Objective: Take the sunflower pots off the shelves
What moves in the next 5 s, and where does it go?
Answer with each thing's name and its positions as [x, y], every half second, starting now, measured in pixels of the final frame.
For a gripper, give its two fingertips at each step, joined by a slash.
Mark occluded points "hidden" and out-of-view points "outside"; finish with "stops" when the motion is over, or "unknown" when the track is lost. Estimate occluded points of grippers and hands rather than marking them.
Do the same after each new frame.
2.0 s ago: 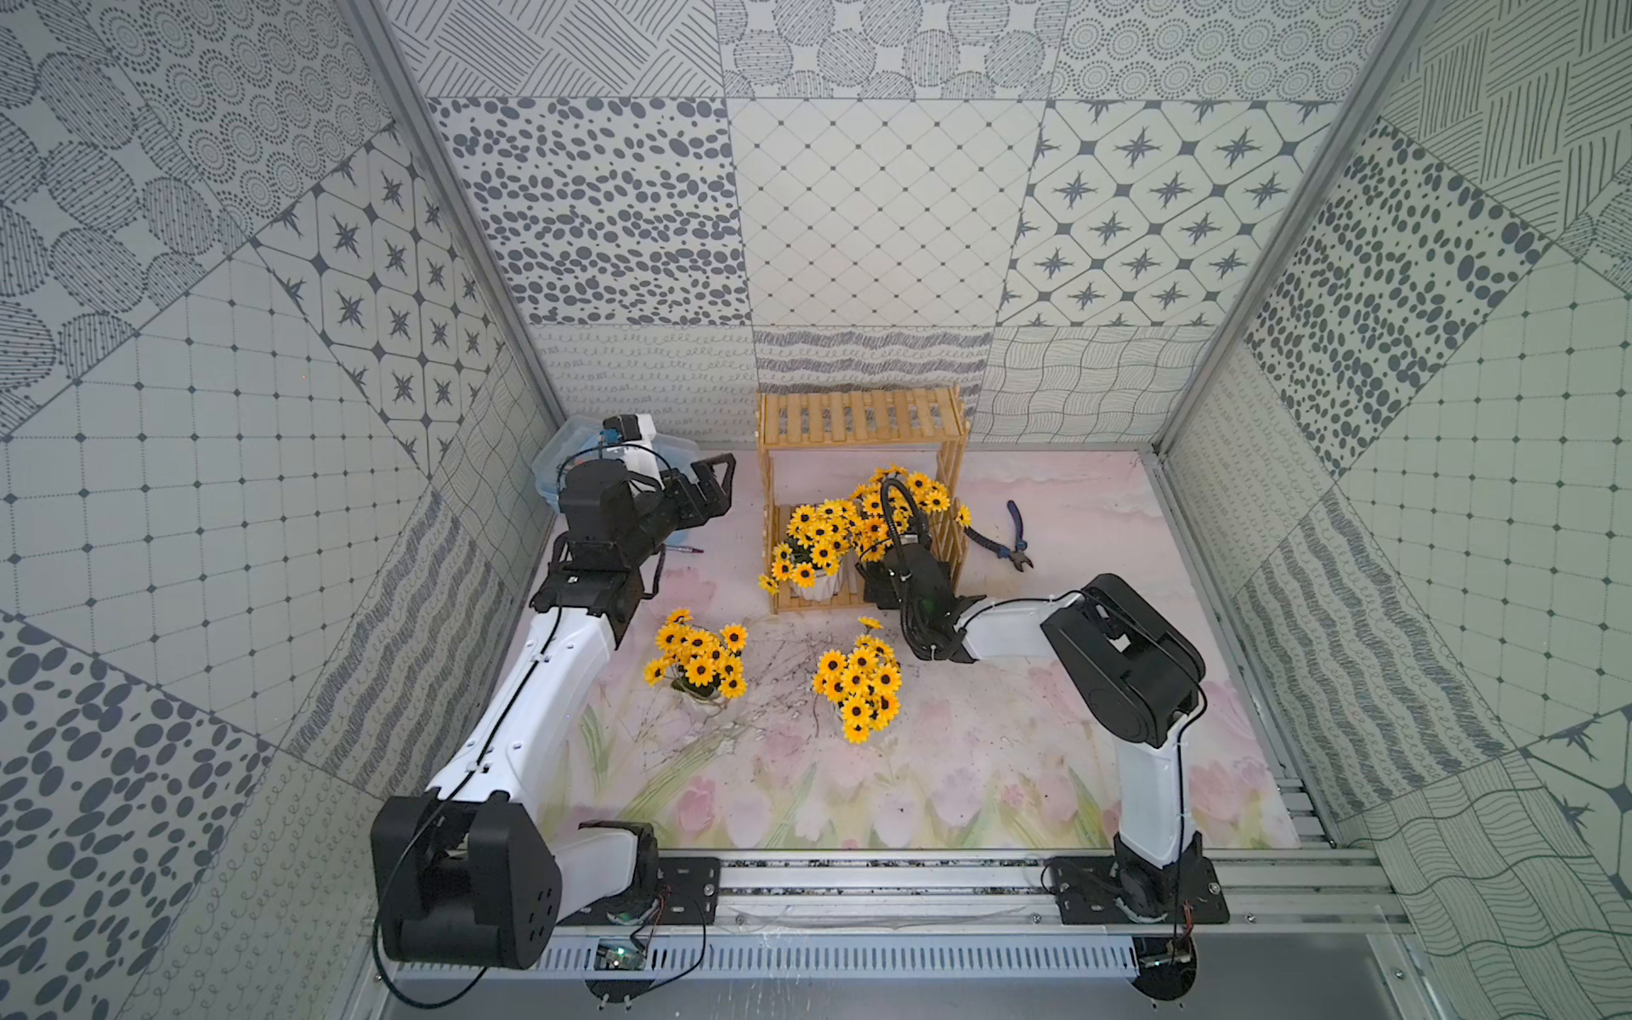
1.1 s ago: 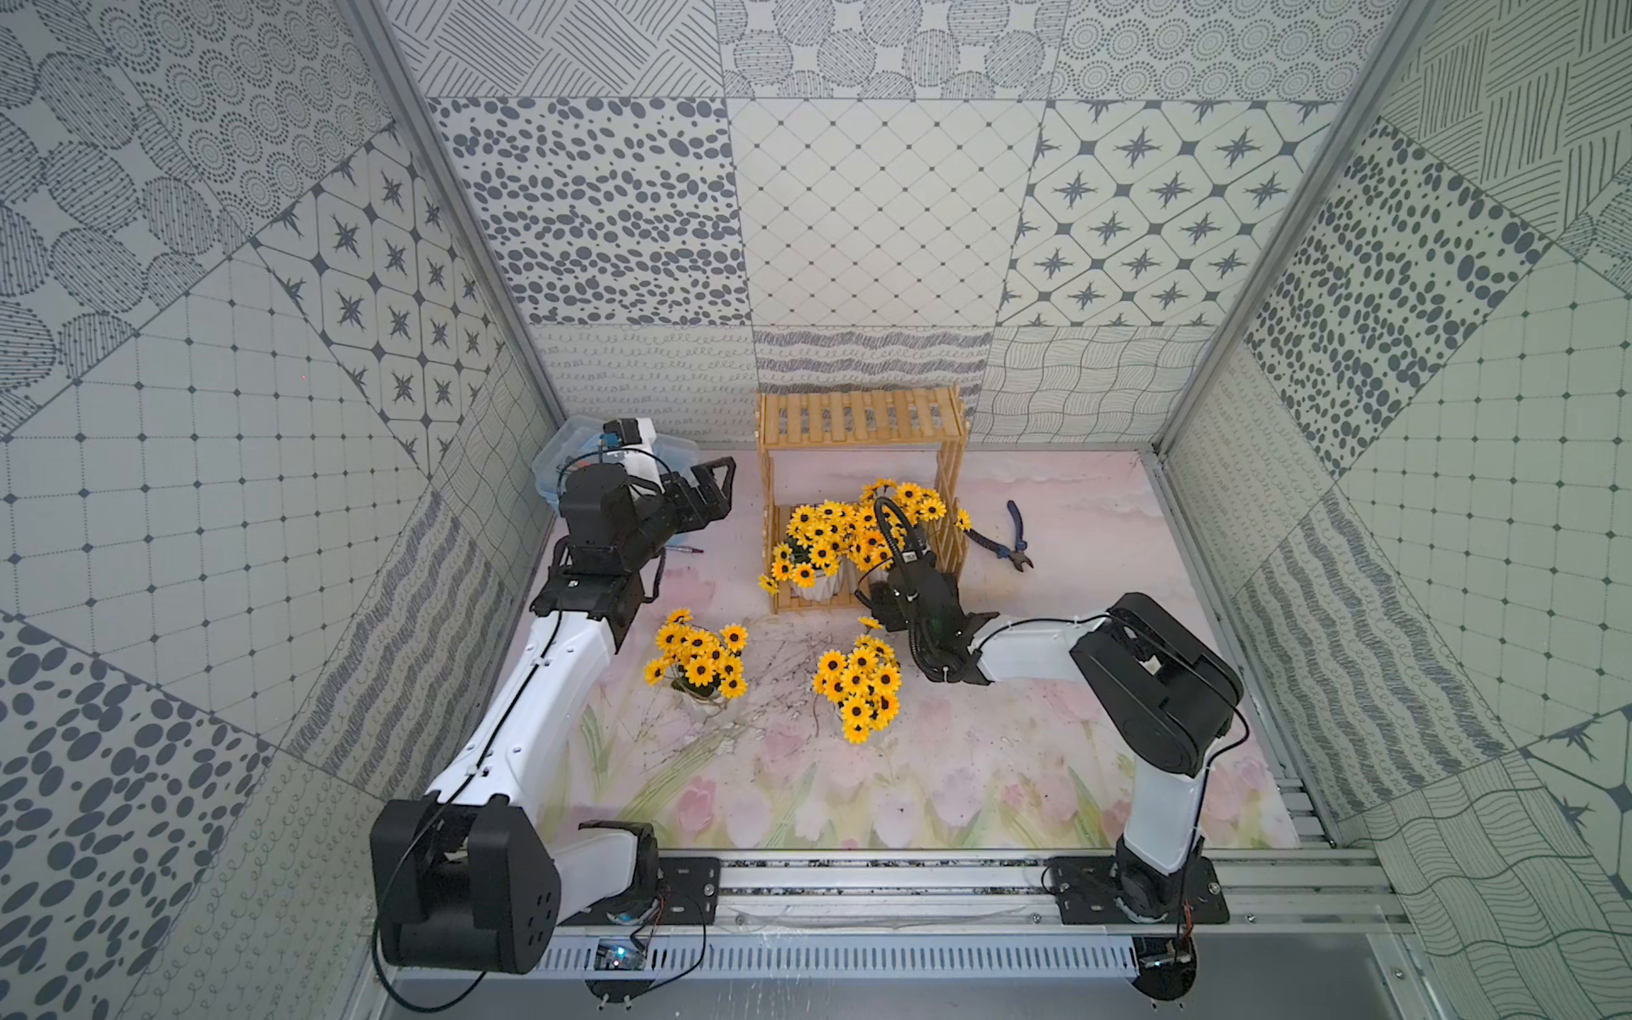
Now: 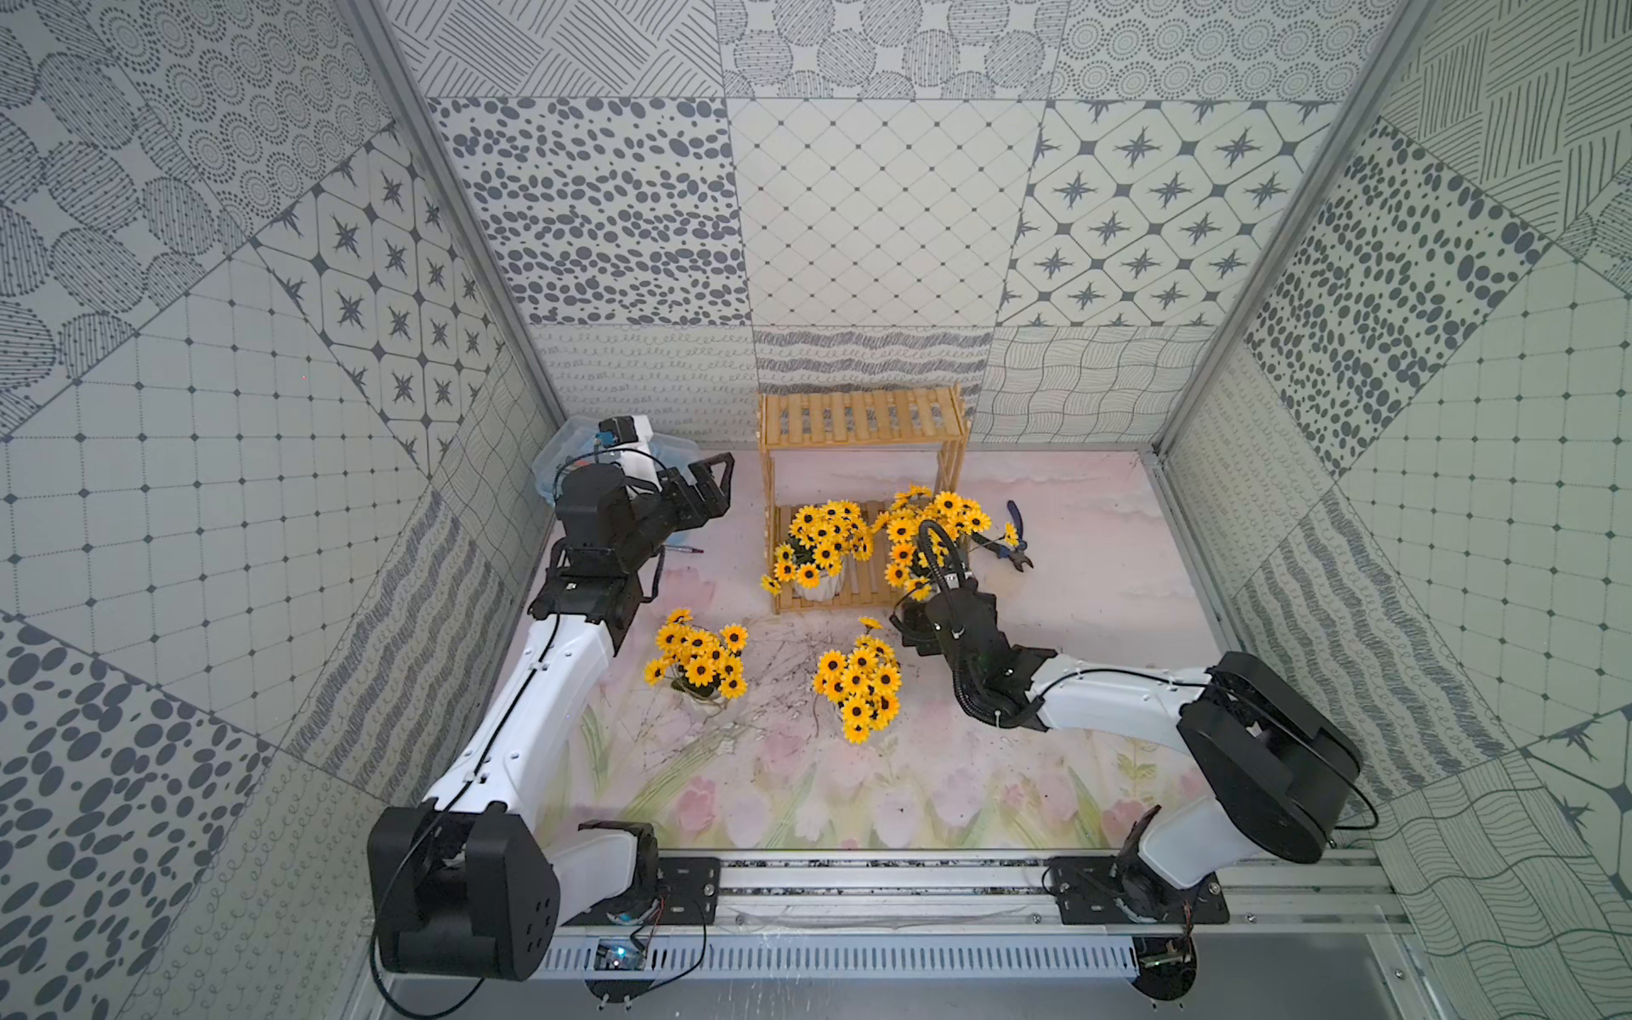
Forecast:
sunflower pot: [936, 551] [994, 570] [1031, 584] [1047, 579] [1042, 574] [1033, 583] [1027, 587] [1025, 589] stops
robot's right gripper: [909, 598]/[965, 593] [954, 623]/[1012, 626] [991, 631]/[1048, 645] [1007, 629]/[1063, 647] [995, 617]/[1049, 635] [985, 626]/[1039, 644] [979, 631]/[1033, 648] [977, 634]/[1030, 652] [970, 641]/[1030, 660] [966, 648]/[1026, 664] [959, 652]/[1020, 665]

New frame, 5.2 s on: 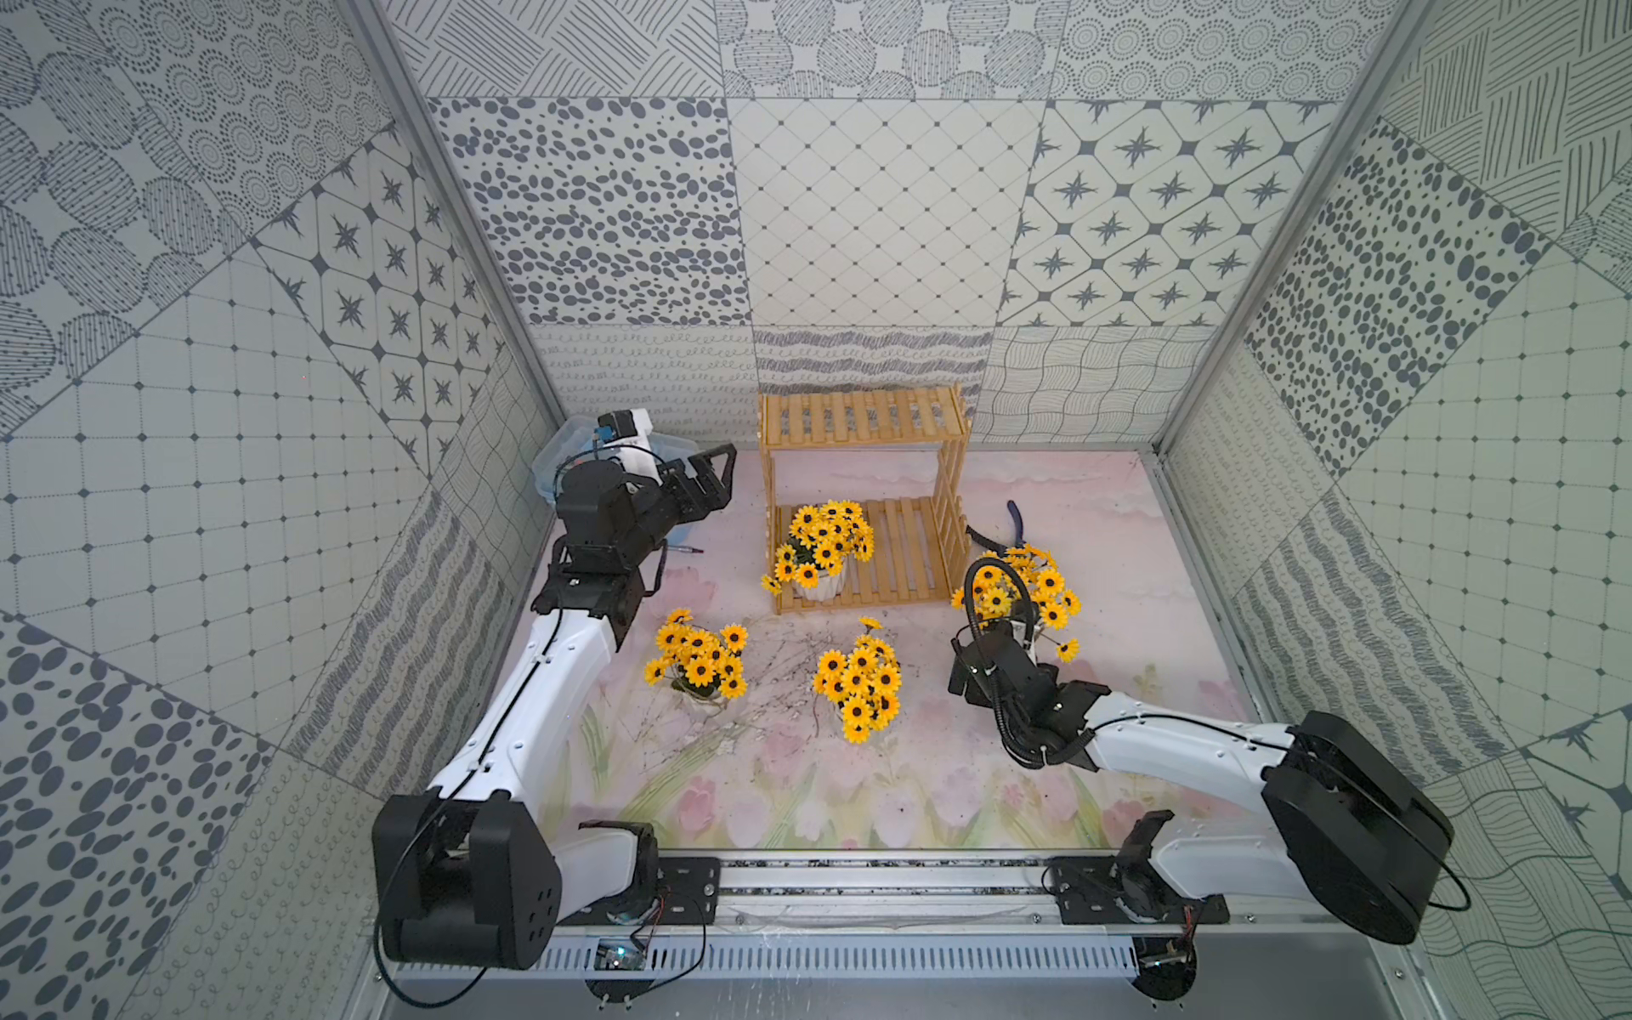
robot's right gripper: [961, 656]/[1022, 669] [952, 679]/[1013, 688] [926, 653]/[983, 655] [865, 598]/[922, 586] [843, 536]/[895, 527] [847, 589]/[895, 571] [837, 604]/[883, 582] [818, 599]/[863, 579] [805, 583]/[849, 567] [795, 576]/[840, 560] [793, 568]/[826, 554]

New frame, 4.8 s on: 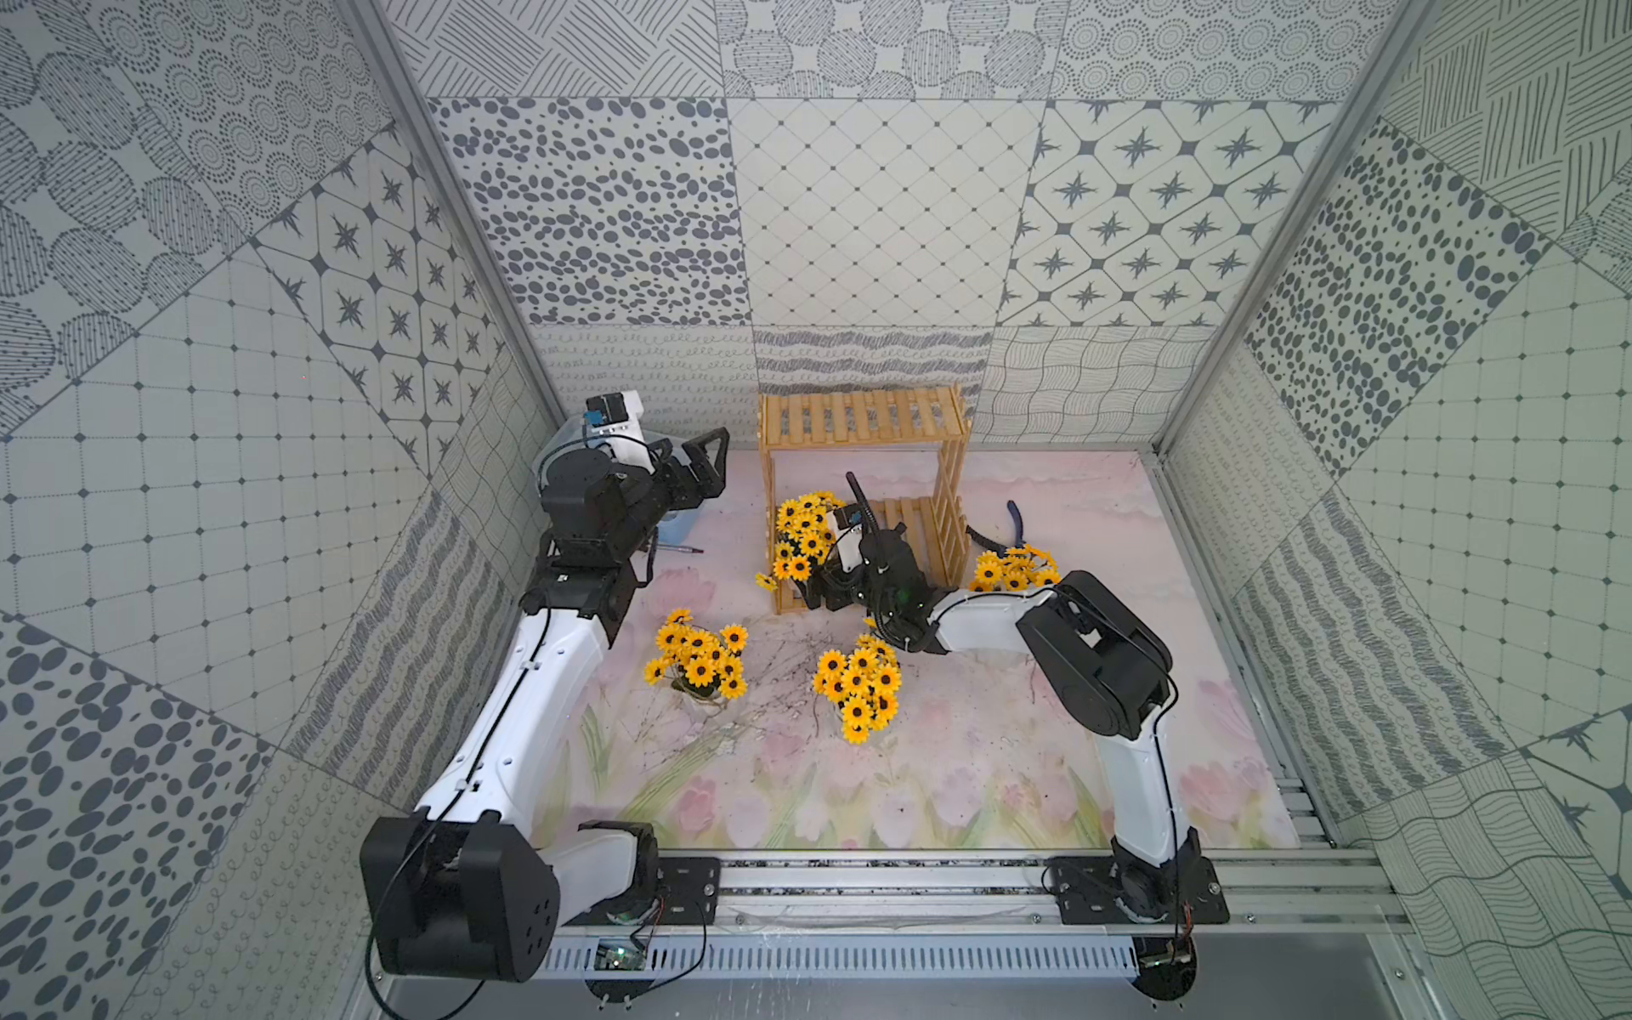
sunflower pot: [808, 543] [802, 539] [798, 534] [793, 528] [793, 531] [793, 533] [791, 530] [788, 528] [780, 528] [776, 532] [768, 538]
robot's right gripper: [791, 572]/[834, 556] [786, 575]/[830, 554] [778, 559]/[823, 542] [774, 556]/[818, 541] [779, 562]/[819, 544] [794, 586]/[832, 566] [772, 551]/[815, 528] [771, 552]/[809, 532] [767, 555]/[804, 531] stops

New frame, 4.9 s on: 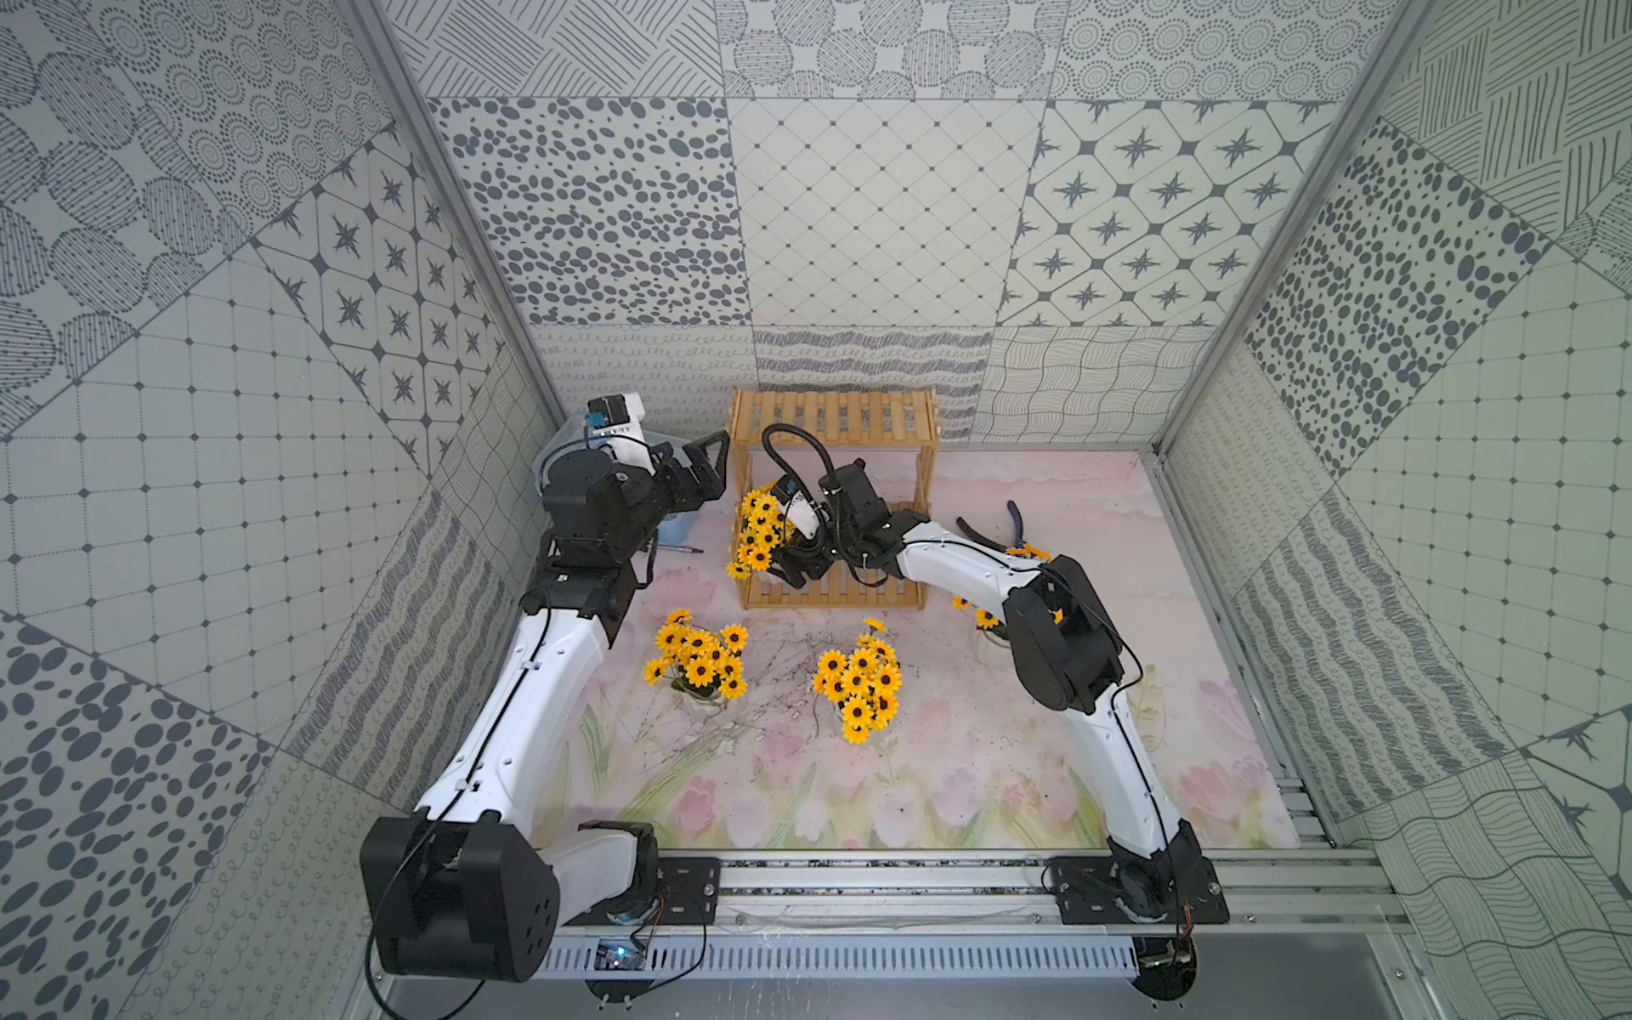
sunflower pot: [768, 538] [768, 538] [762, 539] [763, 541] [768, 543] [767, 543] [764, 543] [762, 543] [764, 543] [788, 550] [816, 530]
robot's right gripper: [764, 567]/[795, 532] [762, 568]/[794, 530] [763, 561]/[789, 532] [771, 567]/[797, 537] [798, 562]/[811, 548] [784, 583]/[821, 543] [767, 573]/[803, 537] [763, 562]/[792, 533] [767, 565]/[796, 533] [791, 578]/[822, 545] [821, 557]/[859, 523]

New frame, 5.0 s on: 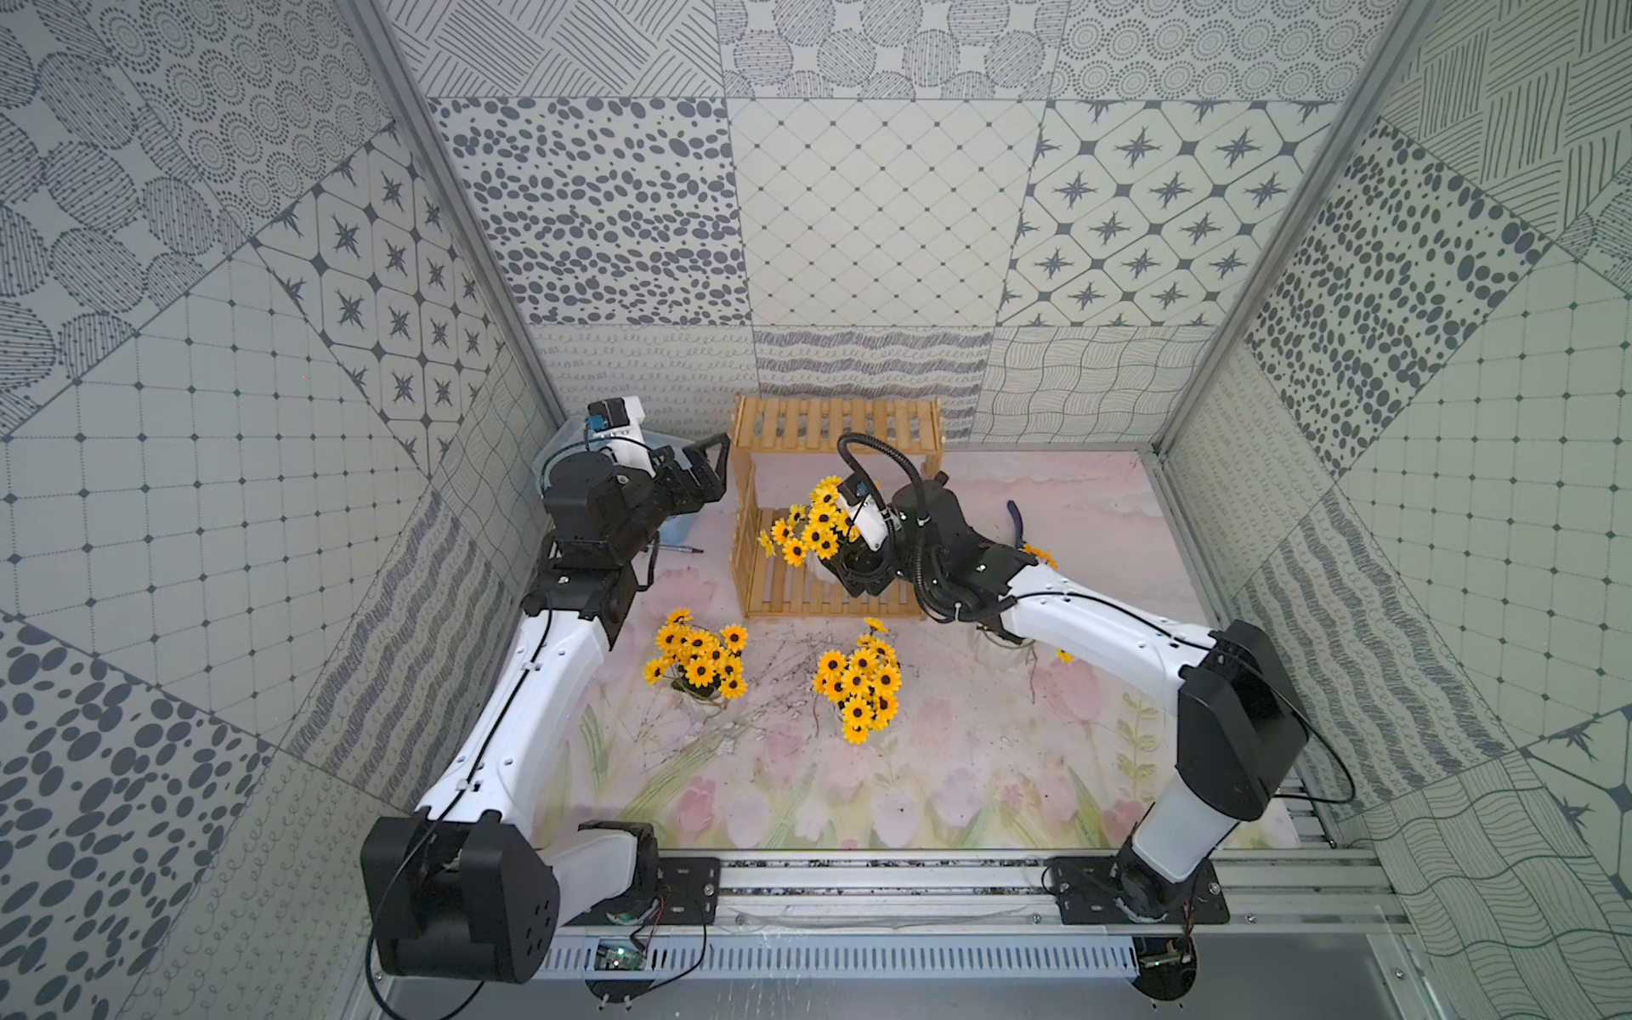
sunflower pot: [816, 530] [885, 546] [926, 609] [928, 637] [913, 654] [909, 657] [912, 661] [922, 666] stops
robot's left gripper: [673, 449]/[726, 438] [673, 449]/[726, 438] [673, 449]/[726, 438] [672, 448]/[725, 437] [672, 450]/[725, 440] [671, 450]/[724, 440] [671, 451]/[725, 440] [661, 448]/[718, 437] [620, 490]/[687, 478] [608, 548]/[673, 531] [606, 583]/[670, 567]
robot's right gripper: [821, 557]/[859, 523] [888, 574]/[934, 542] [926, 639]/[973, 612] [931, 669]/[979, 647] [926, 683]/[973, 665] [917, 687]/[965, 669] [913, 698]/[969, 676] [920, 651]/[979, 625] [1022, 509]/[1086, 512] [1075, 568]/[1137, 581] [1035, 592]/[1092, 593]

